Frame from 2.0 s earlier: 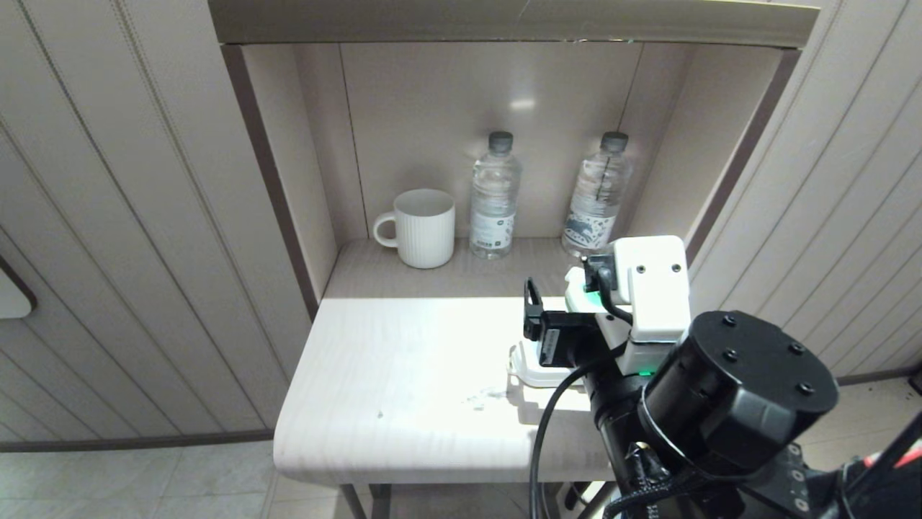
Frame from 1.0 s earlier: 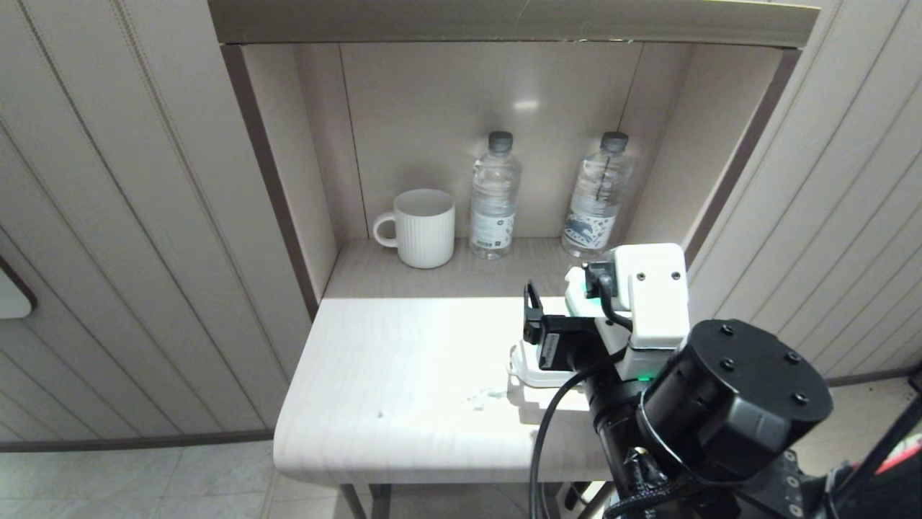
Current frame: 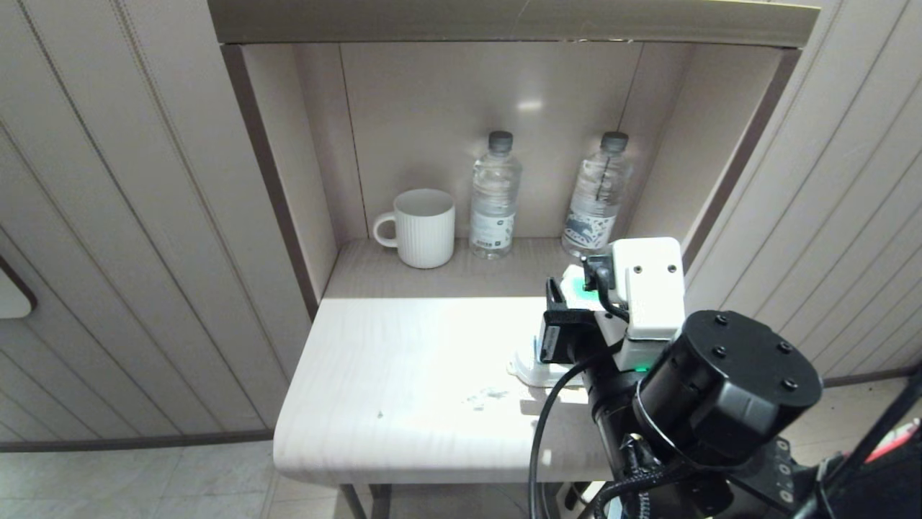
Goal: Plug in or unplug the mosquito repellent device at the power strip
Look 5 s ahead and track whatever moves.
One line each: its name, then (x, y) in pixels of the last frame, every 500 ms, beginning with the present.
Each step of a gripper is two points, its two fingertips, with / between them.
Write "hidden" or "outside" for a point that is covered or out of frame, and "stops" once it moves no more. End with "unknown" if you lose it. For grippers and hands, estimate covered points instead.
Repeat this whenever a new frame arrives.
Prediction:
green and white mosquito repellent device: (592, 316) (639, 275) (686, 234) (717, 206) hidden (880, 270) (840, 312) (780, 376) (748, 409) (731, 412) (699, 411)
robot's right gripper: (548, 282)/(606, 281) (555, 279)/(608, 278) (580, 223)/(641, 217) (729, 157)/(813, 138) (921, 105)/outside outside (724, 324)/(777, 305) (675, 360)/(725, 342) (668, 373)/(717, 353) (662, 380)/(711, 360) (631, 383)/(678, 366)

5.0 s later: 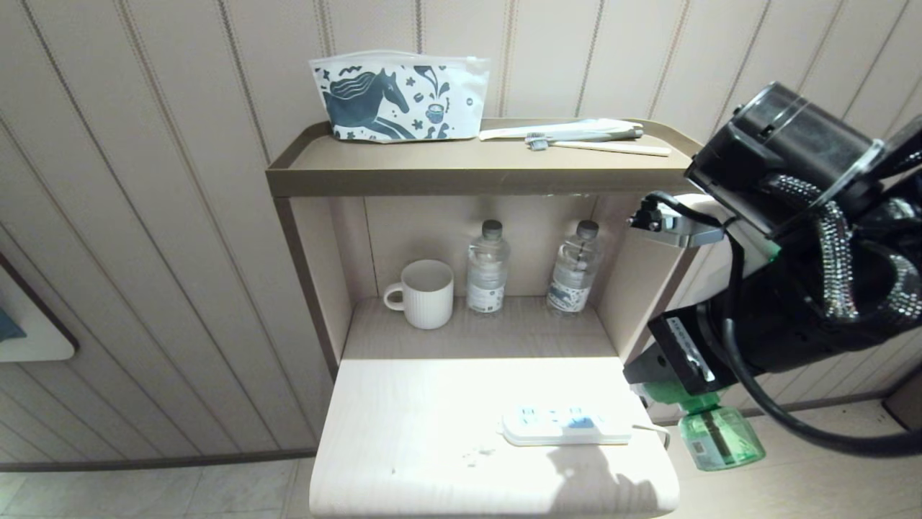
green and white mosquito repellent device: (699, 411) (678, 418) (657, 431) (628, 415) (616, 413) (610, 415) stops
robot's right gripper: (631, 383)/(678, 366) (618, 390)/(662, 377) (607, 414)/(646, 399) (576, 407)/(607, 387) (572, 410)/(601, 389) (568, 413)/(596, 393) (562, 411)/(590, 391) (559, 406)/(588, 386) (563, 409)/(591, 389) (562, 411)/(590, 391) (565, 418)/(593, 398)

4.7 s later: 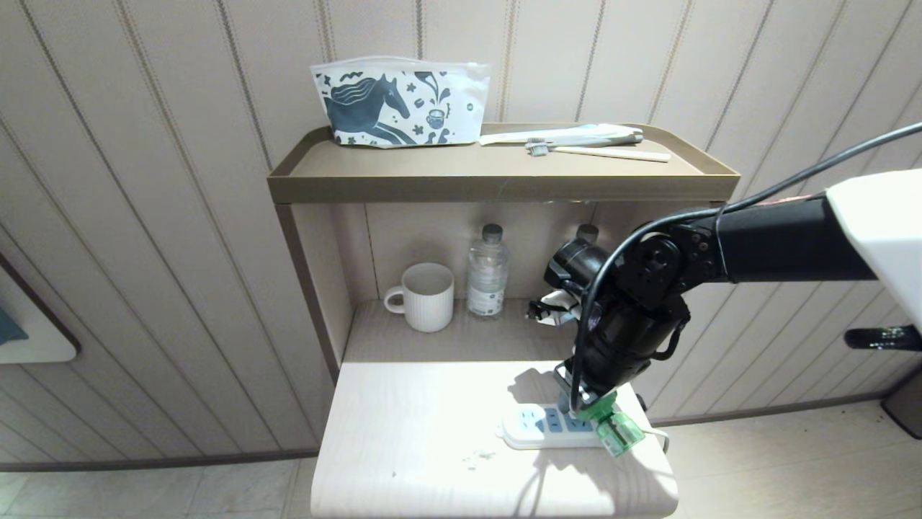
robot's right gripper: (564, 414)/(593, 395) (565, 418)/(593, 398) (562, 414)/(590, 395) (561, 414)/(589, 395) (569, 415)/(597, 397) (559, 411)/(587, 395) (565, 415)/(593, 399) (557, 412)/(595, 390) (555, 403)/(604, 375) (581, 397)/(639, 361) (687, 426)/(718, 401)

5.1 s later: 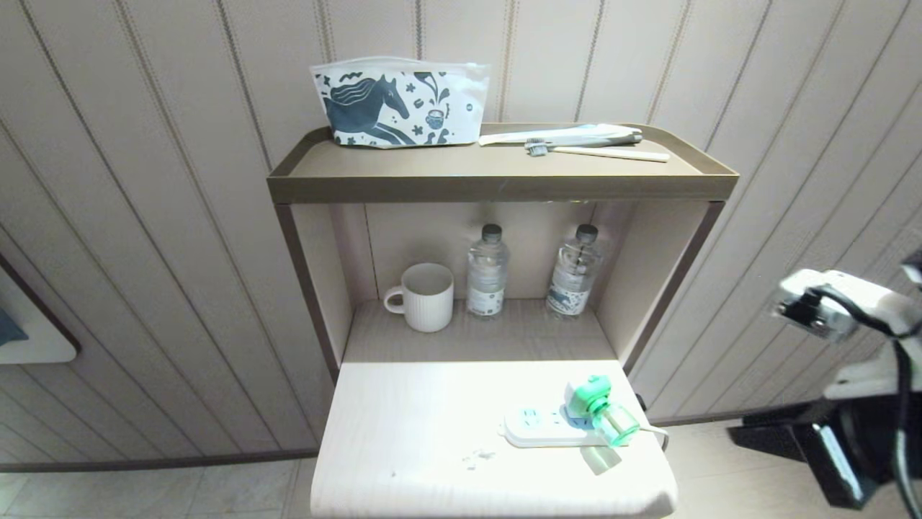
robot's right gripper: (729, 438)/(743, 428) outside outside outside outside outside outside outside stops

